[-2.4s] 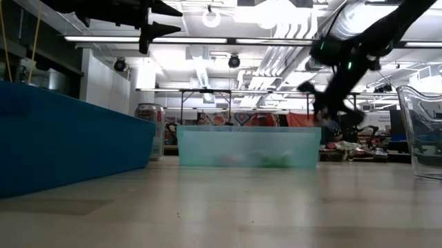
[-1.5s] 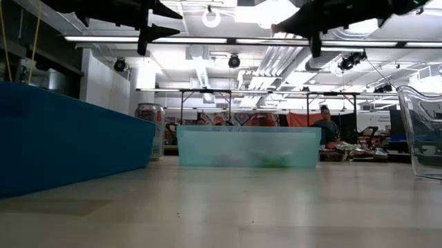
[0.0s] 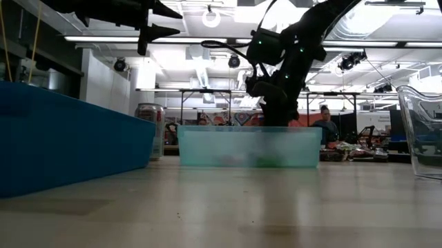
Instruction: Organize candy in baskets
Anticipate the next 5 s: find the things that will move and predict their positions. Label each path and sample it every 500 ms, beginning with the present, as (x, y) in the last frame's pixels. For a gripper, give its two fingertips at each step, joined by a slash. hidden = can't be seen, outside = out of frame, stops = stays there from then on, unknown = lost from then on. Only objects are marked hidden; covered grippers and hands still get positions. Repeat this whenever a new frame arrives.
small dark wrapped candy: (267, 153) (256, 157) (254, 158) (254, 158) (254, 158) (254, 158) (254, 158) (254, 158) (254, 158) hidden hidden
green and white candy packet: (347, 146) (347, 146) (347, 146) (347, 146) (347, 146) (331, 127) (292, 81) (262, 55) (271, 131) (256, 153) (256, 154)
red candy packet: (231, 160) (231, 160) (231, 160) (231, 160) (231, 160) (231, 160) (231, 160) (231, 160) (222, 160) (200, 160) (200, 160)
clear plastic bin: (424, 132) (424, 132) (424, 132) (422, 133) (418, 134) stops
robot's right gripper: (263, 142)/(263, 142) (267, 125)/(273, 127) (333, 116)/(349, 116) (338, 136)/(353, 141) (338, 144)/(351, 150) (337, 130)/(338, 130) (282, 45)/(282, 45) (266, 63)/(266, 63) (283, 143)/(283, 143) (271, 149)/(271, 149) (282, 151)/(282, 151)

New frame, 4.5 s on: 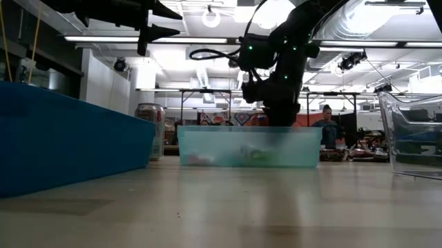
brown candy bar with red end: hidden hidden hidden hidden hidden hidden hidden hidden hidden (128, 52) (119, 14)
robot's left gripper: (180, 33)/(182, 20) (180, 33)/(182, 21) (180, 33)/(182, 20) (180, 31)/(183, 18) (138, 76)/(147, 73) (76, 120)/(89, 122) (59, 140)/(73, 143) (58, 149)/(69, 152) (91, 117)/(91, 117) (138, 53)/(138, 53) (82, 44)/(82, 44)
robot's right gripper: (271, 149)/(271, 149) (282, 151)/(282, 151) (278, 133)/(278, 135) (269, 48)/(275, 56) (277, 55)/(285, 64) (277, 55)/(285, 65) (277, 55)/(285, 65) (277, 55)/(285, 65) (277, 55)/(284, 65) stops

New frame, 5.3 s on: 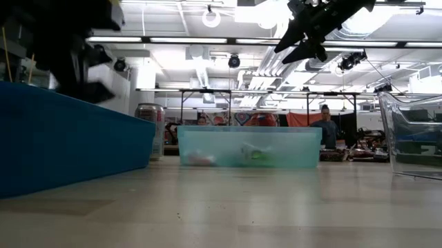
brown chocolate bar: (359, 154) (359, 154) (359, 154) (359, 154) (359, 154) (359, 154) (359, 154) (359, 154) (344, 129) (294, 59) (241, 9)
robot's left gripper: (82, 97)/(82, 97) (78, 148)/(77, 148) (81, 156)/(71, 158) (112, 95)/(103, 85) (170, 45)/(177, 35) (171, 52)/(178, 40) (171, 52)/(178, 39) (171, 52)/(178, 39) (168, 36)/(174, 23) (171, 21)/(176, 6) (209, 9)/outside
robot's right gripper: (275, 53)/(283, 62) (275, 53)/(283, 63) (275, 53)/(283, 63) (276, 53)/(284, 63) (312, 88)/(325, 92) (340, 134)/(353, 133) (349, 148)/(360, 146) (351, 155)/(362, 151) (350, 136)/(350, 136) (295, 46)/(295, 46) outside

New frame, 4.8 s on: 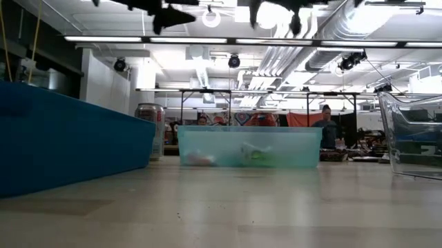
brown chocolate bar: (253, 12) (227, 5) (220, 6) (194, 10) (107, 18) hidden hidden hidden hidden hidden hidden
robot's left gripper: (196, 19)/(199, 5) (220, 5)/outside (230, 4)/outside (216, 9)/(216, 8) (113, 21)/(112, 19) (56, 102)/(54, 101) (45, 172)/(34, 173) (39, 117)/(13, 94) (154, 50)/(161, 42) (124, 123)/(138, 123) (97, 144)/(115, 144)
robot's right gripper: outside outside outside outside outside/(266, 5) (268, 9)/(271, 24) (271, 19)/(274, 33) (272, 21)/(275, 35) (272, 21)/(275, 35) (271, 23)/(276, 36) (275, 31)/(279, 43)

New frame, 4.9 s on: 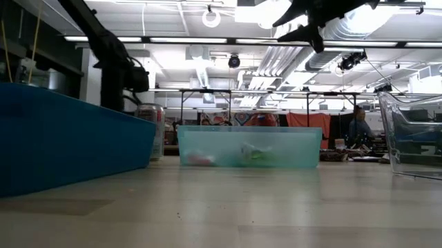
brown chocolate bar: hidden hidden hidden hidden (185, 35) (210, 21) (215, 32) (210, 33) hidden hidden hidden
robot's left gripper: (101, 141)/(119, 142) (88, 150)/(107, 149) (85, 154)/(94, 155) (119, 111)/(119, 111) (182, 45)/(182, 45) (203, 40)/(203, 40) (208, 47)/(208, 47) (185, 48)/(185, 48) (73, 52)/(73, 52) (45, 131)/(45, 131) (29, 170)/(29, 170)
robot's right gripper: (273, 27)/(278, 41) (278, 37)/(283, 50) (278, 38)/(283, 50) (278, 37)/(283, 50) (262, 7)/(264, 22) outside/(236, 11) (234, 11)/(237, 21) (237, 16)/(241, 24) (250, 35)/(255, 41) (253, 42)/(258, 47) (253, 42)/(258, 47)

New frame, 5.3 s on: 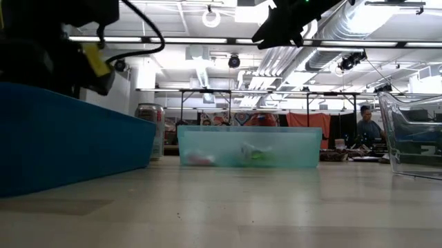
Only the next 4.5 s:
small shiny wrapped candy: (354, 154) (354, 154) (354, 154) (354, 154) (354, 154) (354, 154) (354, 154) (354, 154) (291, 60) (250, 3)
robot's left gripper: (35, 157)/(29, 156) (87, 84)/(80, 69) (146, 66)/(155, 61) (164, 58)/(173, 51) (162, 59)/(172, 52) (159, 62)/(168, 55) (158, 63)/(168, 56) (159, 61)/(168, 53) (171, 47)/(180, 38) (214, 3)/outside
robot's right gripper: (253, 41)/(258, 48) (252, 41)/(258, 48) (252, 41)/(259, 48) (317, 94)/(329, 94) (340, 119)/(355, 119) (344, 142)/(358, 147) (346, 152)/(359, 156) (354, 151)/(355, 151) (291, 60)/(291, 60) outside

